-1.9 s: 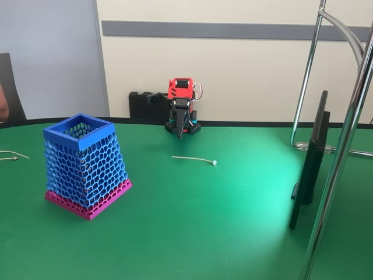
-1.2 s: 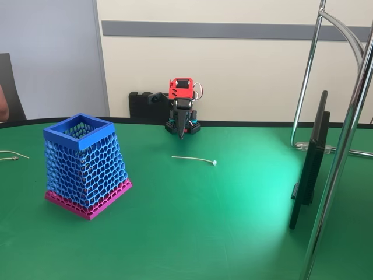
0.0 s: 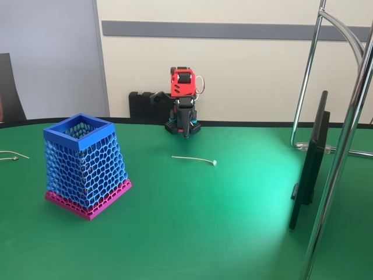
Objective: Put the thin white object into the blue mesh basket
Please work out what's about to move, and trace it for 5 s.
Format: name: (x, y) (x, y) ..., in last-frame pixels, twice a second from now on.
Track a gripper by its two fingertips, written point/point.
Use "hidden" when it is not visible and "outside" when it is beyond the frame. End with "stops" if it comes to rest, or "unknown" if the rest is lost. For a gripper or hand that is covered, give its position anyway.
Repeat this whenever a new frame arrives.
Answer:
thin white cable tie: (195, 159) (195, 159) (195, 159) (195, 159) (195, 159) (195, 159) (195, 159) (195, 160) (195, 161) (192, 161) (187, 146)
gripper: (186, 138)/(186, 138) (196, 142)/(196, 142) (203, 152)/(201, 154) (209, 156)/(206, 159) (213, 159)/(210, 162) (213, 161)/(209, 165) (213, 162)/(210, 166) (212, 162)/(211, 164) (213, 162)/(212, 163) (210, 162)/(210, 162) (212, 152)/(212, 152)

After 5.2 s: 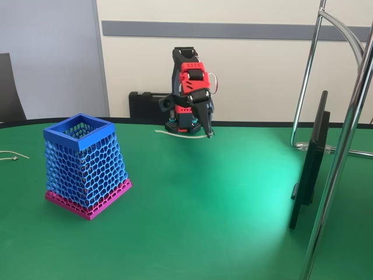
thin white cable tie: (185, 136) (149, 122) (114, 108) (111, 112) (97, 112) (85, 107) hidden hidden hidden hidden hidden
gripper: (210, 137)/(209, 137) (159, 109)/(159, 109) (128, 101)/(128, 101) (126, 104)/(126, 103) (105, 104)/(104, 104) (77, 94)/(77, 93) (72, 93)/(55, 81) (98, 74)/(85, 63) (165, 82)/(161, 74) (179, 123)/(179, 117) (182, 135)/(182, 135)

